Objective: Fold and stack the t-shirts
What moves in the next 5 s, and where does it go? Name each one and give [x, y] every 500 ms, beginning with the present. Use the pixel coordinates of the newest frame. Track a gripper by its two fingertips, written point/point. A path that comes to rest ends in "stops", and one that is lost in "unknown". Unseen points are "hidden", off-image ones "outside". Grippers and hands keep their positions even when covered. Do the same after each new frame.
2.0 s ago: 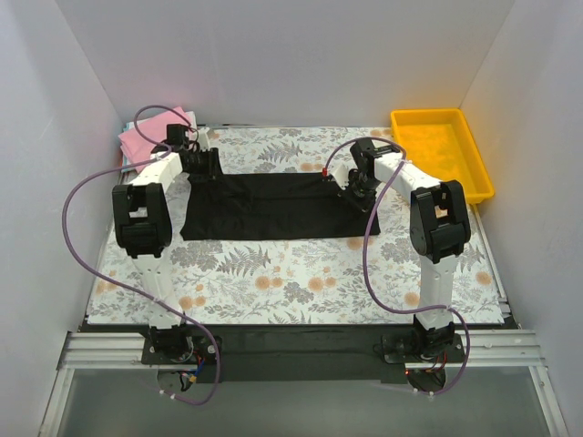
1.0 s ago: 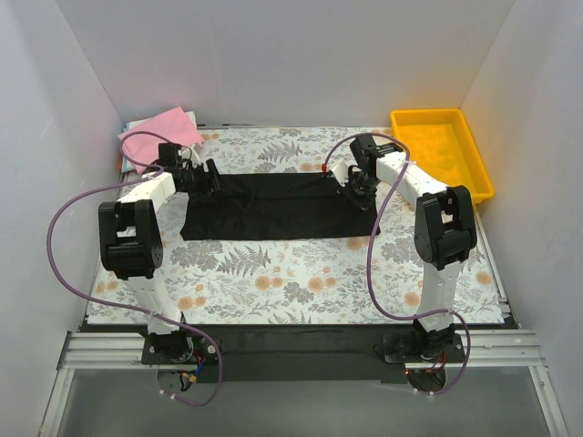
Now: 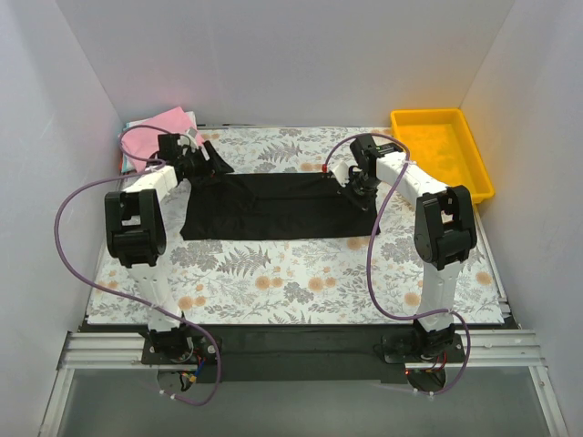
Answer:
black t-shirt: [280, 207] [280, 207] [283, 209] [299, 217] [297, 221] [292, 212] [285, 199] stops
robot's left gripper: [221, 179]/[233, 171] [210, 192]/[215, 191] [211, 230]/[215, 230] [246, 161]/[249, 161] [246, 159]/[252, 160] [263, 202]/[266, 202] [263, 174]/[270, 175] [246, 154]/[265, 167] [246, 239]/[252, 267] [253, 269]/[255, 286] [254, 261]/[256, 276]
robot's right gripper: [356, 216]/[358, 214] [346, 184]/[348, 182] [355, 205]/[356, 203] [324, 296]/[324, 293] [328, 263]/[329, 261] [326, 269]/[327, 267] [302, 244]/[305, 238] [303, 200]/[311, 169] [317, 268]/[314, 238] [323, 283]/[320, 265] [318, 272]/[318, 267]

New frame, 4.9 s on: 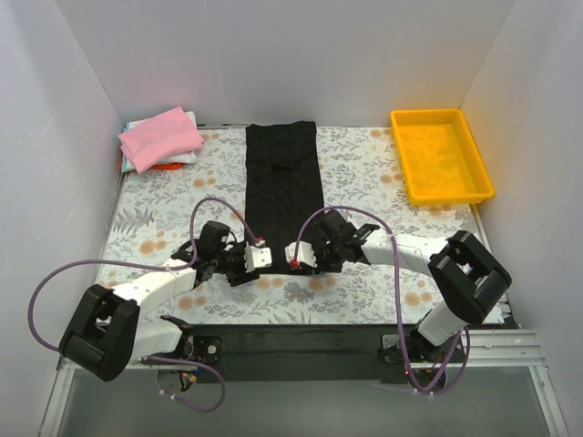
black t-shirt: [285, 199] [285, 199] [283, 208] [282, 201] [282, 190] [282, 186] stops
robot's left gripper: [254, 261]/[256, 277] [260, 272]/[260, 273] [258, 285]/[258, 285] [259, 251]/[259, 251] [259, 198]/[259, 198] [257, 187]/[257, 187] [255, 181]/[257, 186] [247, 186]/[251, 195] [257, 218]/[260, 225] [254, 231]/[256, 238] [251, 234]/[252, 238]
robot's right gripper: [318, 271]/[318, 268] [317, 269]/[317, 269] [316, 285]/[316, 285] [311, 243]/[311, 243] [309, 202]/[309, 202] [308, 191]/[308, 191] [310, 192]/[310, 183] [320, 196]/[320, 182] [316, 227]/[316, 221] [316, 240]/[315, 234] [315, 235]/[315, 235]

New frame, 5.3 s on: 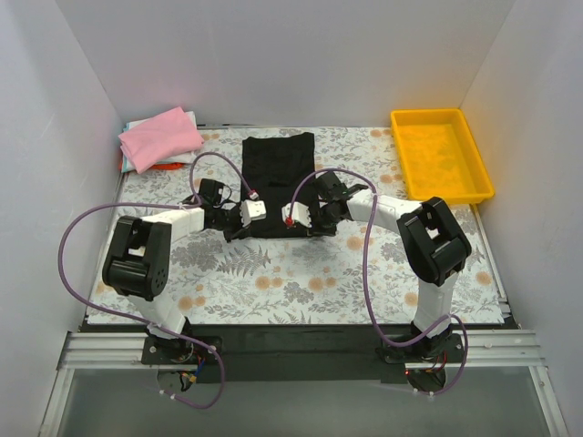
black t-shirt: [280, 186] [280, 184] [282, 205] [283, 234] [284, 228] [282, 226] [281, 223] [280, 217] [282, 208] stops
robot's left gripper: [251, 235]/[251, 235] [250, 207]/[250, 207] [242, 218]/[242, 218] [250, 205]/[250, 205] [252, 207]/[252, 207] [249, 201]/[249, 201] [247, 199]/[247, 199] [249, 188]/[249, 188] [250, 176]/[253, 180] [242, 164]/[256, 169] [266, 223]/[272, 211]
robot's right gripper: [315, 234]/[315, 234] [317, 201]/[317, 201] [325, 223]/[325, 223] [323, 201]/[323, 201] [320, 204]/[320, 204] [317, 192]/[317, 192] [311, 192]/[311, 192] [314, 187]/[314, 187] [316, 180]/[317, 176] [313, 165]/[328, 143] [285, 229]/[296, 233]

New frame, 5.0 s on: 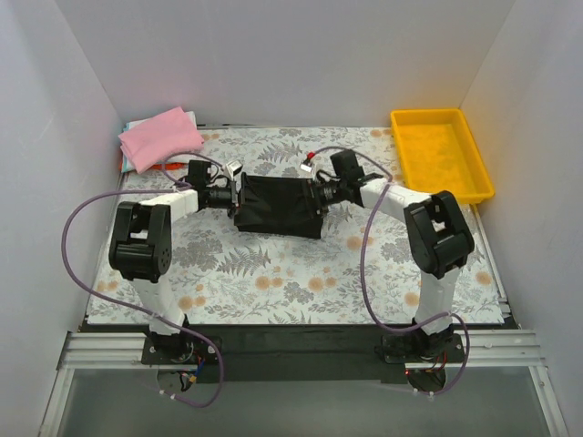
black t-shirt: [280, 207] [289, 204] [294, 204] [294, 204] [294, 204] [294, 204] [293, 205] [291, 205] [288, 205] [276, 200] [245, 178]
robot's left gripper: [264, 220]/[270, 209] [259, 226]/[264, 210] [228, 206]/[237, 194] [215, 203]/[227, 190] [215, 215]/[227, 202] [216, 220]/[228, 206] [217, 220]/[229, 205] [238, 215]/[247, 196] [255, 208]/[264, 189] [256, 188]/[256, 188] [224, 150]/[224, 150]
robot's right gripper: [286, 222]/[296, 222] [301, 220]/[310, 230] [294, 203]/[305, 201] [261, 227]/[266, 214] [264, 234]/[267, 223] [259, 236]/[262, 226] [260, 232]/[260, 232] [255, 223]/[255, 223] [250, 215]/[250, 215] [244, 222]/[254, 203] [283, 203]/[299, 183]

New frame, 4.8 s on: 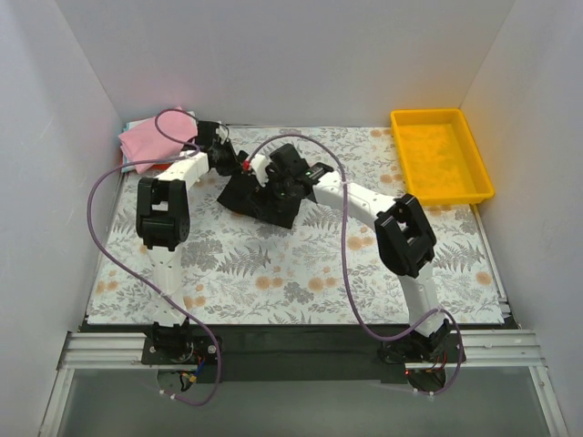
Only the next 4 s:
black t-shirt: [261, 191] [224, 161] [202, 142] [182, 127] [169, 123] [163, 128] [161, 131] stops
robot's left gripper: [243, 170]/[243, 170] [211, 136]/[211, 136] [192, 114]/[192, 114] [167, 95]/[167, 95] [154, 90]/[154, 90] [143, 100]/[143, 100] [117, 110]/[140, 115] [127, 75]/[158, 82] [229, 156]/[254, 158]
robot's right gripper: [260, 218]/[273, 196] [285, 208]/[302, 187] [285, 209]/[301, 188] [284, 210]/[300, 190] [284, 210]/[300, 190] [281, 213]/[298, 194] [280, 215]/[296, 196] [336, 165]/[358, 151] [375, 188]/[400, 180]

